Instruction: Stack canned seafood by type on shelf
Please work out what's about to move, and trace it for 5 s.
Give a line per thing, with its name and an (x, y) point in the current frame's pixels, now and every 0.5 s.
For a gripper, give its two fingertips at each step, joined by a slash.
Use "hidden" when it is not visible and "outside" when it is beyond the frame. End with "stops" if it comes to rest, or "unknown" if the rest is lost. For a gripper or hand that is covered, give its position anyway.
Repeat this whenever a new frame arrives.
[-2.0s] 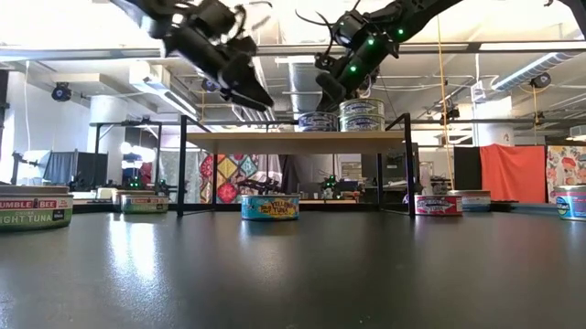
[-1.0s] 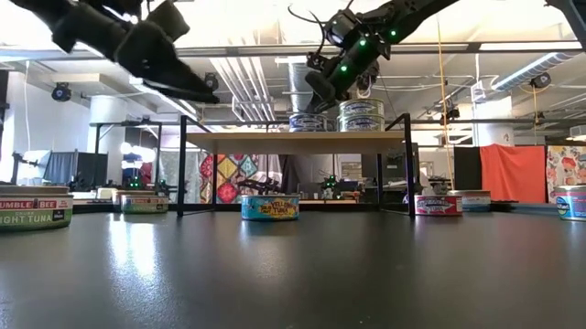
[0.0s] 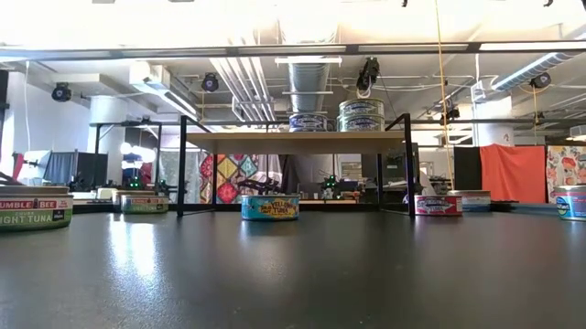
teal yellowfin tuna can: hidden hidden hidden hidden hidden hidden (207, 214) (210, 213) (198, 214) (194, 214) (214, 215)
left gripper: outside outside outside outside outside outside (122, 173)/(142, 170) (127, 206)/(136, 201) (152, 209)/(163, 199) (146, 215)/(155, 206) (159, 216)/(166, 207)
right gripper: outside outside outside (339, 24)/(424, 39) (337, 44)/(413, 57) (331, 54)/(405, 63) (321, 80)/(372, 85) (304, 149)/(309, 148) (255, 206)/(259, 205) (244, 215)/(248, 214) (269, 207)/(273, 207)

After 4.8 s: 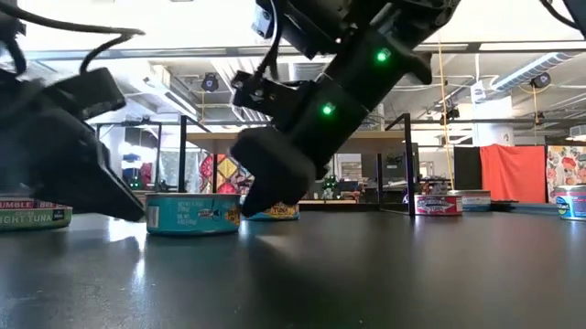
teal yellowfin tuna can: (193, 214) (246, 217) (246, 217) (254, 218) (251, 218) (244, 218) (252, 213) (256, 205) (255, 205) (261, 187) (280, 131)
left gripper: (138, 220)/(146, 214) (191, 209)/(198, 196) (136, 217)/(176, 212) (194, 245)/(207, 226) (171, 238)/(205, 219) (188, 239)/(225, 218) (213, 233)/(243, 213) (228, 223)/(248, 203) (238, 225)/(248, 204) (250, 204)/(256, 185) (275, 142)/(276, 130)
right gripper: (244, 215)/(247, 215) (308, 196)/(312, 196) (325, 213)/(330, 213) (311, 233)/(317, 235) (311, 234)/(317, 236) (300, 230)/(305, 232) (307, 235)/(313, 237) (308, 233)/(314, 235) (321, 199)/(326, 200) (333, 133)/(338, 133) (319, 87)/(323, 87)

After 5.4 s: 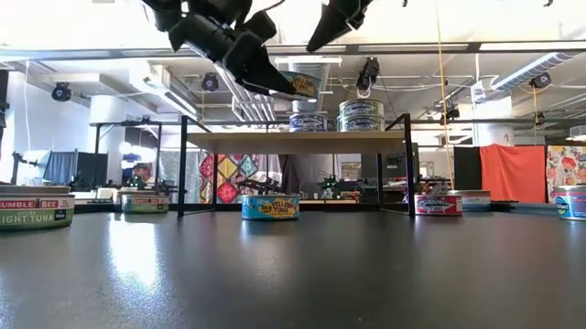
teal yellowfin tuna can: (296, 87) (300, 101) (305, 114) (308, 123) (309, 123) (307, 124) stops
left gripper: (295, 92)/(293, 86) (299, 107)/(296, 101) (303, 122)/(299, 115) (301, 131)/(299, 125) (292, 134)/(295, 126) (275, 126)/(279, 120) (253, 113)/(256, 108) (233, 117)/(236, 112) (219, 132)/(222, 126) (218, 168)/(221, 163) (231, 206)/(233, 200)
right gripper: (308, 50)/(311, 50) (309, 73)/(312, 73) (310, 96)/(313, 96) (309, 110)/(312, 110) (307, 112)/(310, 112) (303, 111)/(307, 111) (299, 107)/(302, 107) (303, 112)/(306, 112) (303, 99)/(307, 99) (324, 109)/(328, 110) (341, 164)/(345, 164)

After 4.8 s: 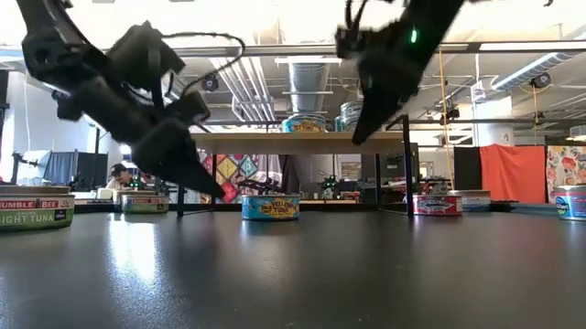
teal yellowfin tuna can: (270, 207) (270, 207) (270, 207) (266, 207) (267, 208) (266, 208) (261, 207) (244, 204) (257, 138) (283, 86) (297, 84)
left gripper: (222, 196)/(224, 192) (246, 220)/(247, 213) (255, 219)/(255, 212) (258, 219)/(256, 212) (259, 220)/(257, 212) (262, 219)/(259, 211) (266, 218)/(261, 210) (244, 215)/(244, 207) (253, 150)/(253, 142) (278, 93)/(278, 85) (295, 90)/(293, 83)
right gripper: (353, 143)/(357, 143) (322, 196)/(326, 196) (307, 216)/(310, 217) (294, 217)/(298, 218) (300, 212)/(303, 213) (300, 211)/(303, 211) (285, 216)/(288, 216) (299, 195)/(302, 196) (307, 106)/(311, 108) (311, 66)/(315, 69) (304, 65)/(308, 66)

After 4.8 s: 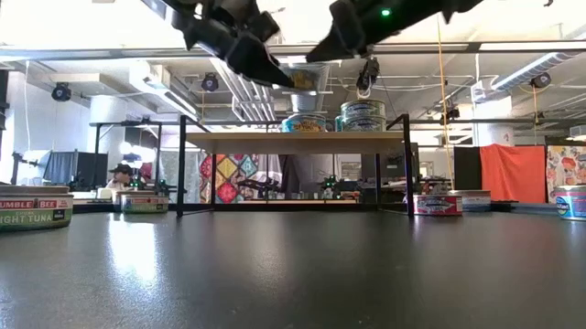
teal yellowfin tuna can: (303, 125) (303, 125) (303, 125) (303, 125) (303, 125) (305, 125) (304, 125) (309, 124) (316, 124) stops
teal yellowfin tuna can: (297, 80) (298, 90) (300, 101) (301, 108) (302, 109) (305, 109) (304, 109) (309, 107) (316, 108) stops
left gripper: (294, 86)/(292, 79) (296, 97)/(294, 90) (298, 108)/(296, 101) (300, 115)/(297, 108) (301, 114)/(297, 108) (294, 108)/(293, 103) (280, 108)/(283, 104) (277, 133)/(279, 130) (288, 134)/(291, 131) (273, 109)/(277, 105) (277, 121)/(281, 117)
right gripper: (306, 58)/(309, 60) (301, 74)/(305, 75) (297, 89)/(300, 91) (294, 99)/(298, 100) (295, 99)/(299, 100) (298, 100)/(302, 100) (298, 99)/(301, 99) (304, 96)/(308, 96) (303, 98)/(307, 98) (301, 99)/(305, 99) (310, 94)/(313, 95)

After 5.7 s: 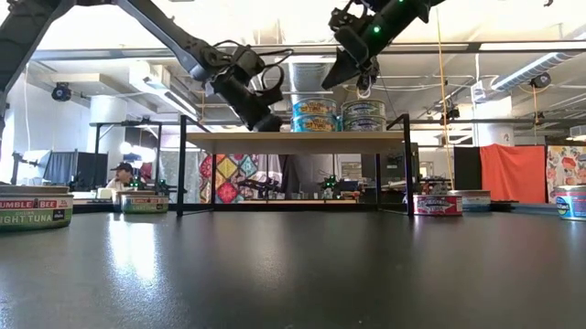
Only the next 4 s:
red seafood can: (438, 205) (438, 205) (438, 205) (438, 205) (438, 205) (438, 205) (437, 205) (436, 207) (397, 211)
left gripper: (284, 137)/(287, 133) (286, 132)/(289, 128) (270, 61)/(266, 50) (167, 41)/(219, 35) (44, 39)/(168, 40) (42, 64)/(166, 75) (47, 46)/(178, 54) (34, 38)/(168, 56) (203, 79)/(236, 92)
right gripper: (322, 87)/(325, 89) (332, 85)/(335, 86) (339, 25)/(343, 27) (396, 60)/(401, 62) (466, 122)/(472, 124) (453, 181)/(457, 182) (436, 189)/(440, 190) (433, 194)/(438, 195) (399, 193)/(406, 194)

